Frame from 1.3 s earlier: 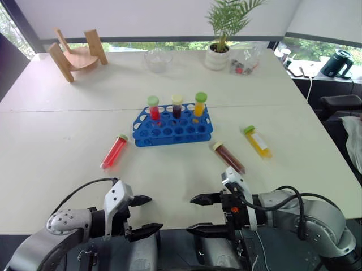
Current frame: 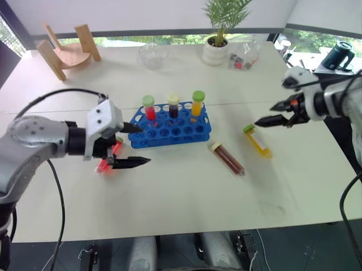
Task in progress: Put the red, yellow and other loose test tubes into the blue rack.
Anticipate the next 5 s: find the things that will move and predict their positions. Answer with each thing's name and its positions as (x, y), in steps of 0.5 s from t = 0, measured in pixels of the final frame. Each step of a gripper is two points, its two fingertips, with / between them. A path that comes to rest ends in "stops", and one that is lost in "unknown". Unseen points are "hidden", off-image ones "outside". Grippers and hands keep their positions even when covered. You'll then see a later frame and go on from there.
yellow test tube with green cap: (258, 142) (263, 139) (228, 104) (203, 96) (200, 110) (200, 119) (198, 123) (196, 123) (200, 123) hidden (196, 123)
brown test tube with cream cap: (228, 159) (228, 158) (227, 158) (227, 158) (227, 158) (228, 158) (226, 157) (226, 154) (228, 158) (162, 108) (166, 119)
left gripper: (144, 130)/(151, 160) (143, 136)/(149, 166) (131, 135)/(139, 162) (121, 128)/(132, 152) (121, 128)/(133, 150) (125, 128)/(136, 150) (138, 133)/(144, 160) (147, 139)/(151, 168) (148, 139)/(152, 168) (110, 122)/(122, 144) (109, 123)/(120, 144)
right gripper: (269, 109)/(254, 124) (261, 126)/(252, 135) (228, 91)/(217, 98) (209, 82)/(195, 87) (206, 98)/(193, 102) (210, 100)/(194, 111) (220, 127)/(208, 141) (223, 145)/(216, 155) (223, 150)/(218, 160) (164, 96)/(151, 103) (169, 109)/(156, 113)

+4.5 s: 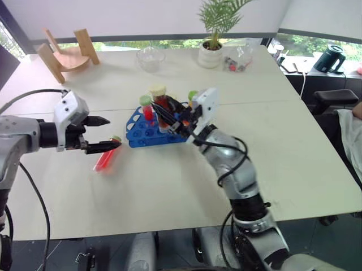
yellow test tube with green cap: hidden (196, 123) (196, 123) (196, 123) (197, 123) (200, 123) (200, 123) (203, 123) stops
brown test tube with cream cap: (162, 108) (166, 119) (169, 116) (170, 122) (172, 126) (175, 125) (175, 125) (178, 125) stops
red test tube with green cap: (107, 154) (106, 155) (106, 155) (106, 155) (107, 154) (110, 153) (111, 147) (118, 115) (126, 82) (150, 109) (154, 116)
left gripper: (110, 122)/(122, 144) (109, 123)/(120, 144) (113, 124)/(124, 145) (113, 124)/(125, 145) (99, 122)/(114, 140) (94, 126)/(107, 136) (123, 135)/(127, 142) (122, 103)/(130, 110) (120, 72)/(134, 78) (145, 98)/(156, 103) (140, 118)/(152, 127)
right gripper: (164, 96)/(151, 103) (169, 109)/(156, 113) (171, 105)/(159, 108) (173, 106)/(155, 116) (175, 105)/(157, 125) (180, 126)/(174, 158) (186, 153)/(187, 187) (193, 130)/(190, 161) (199, 107)/(193, 135) (202, 106)/(195, 132) (204, 120)/(198, 145)

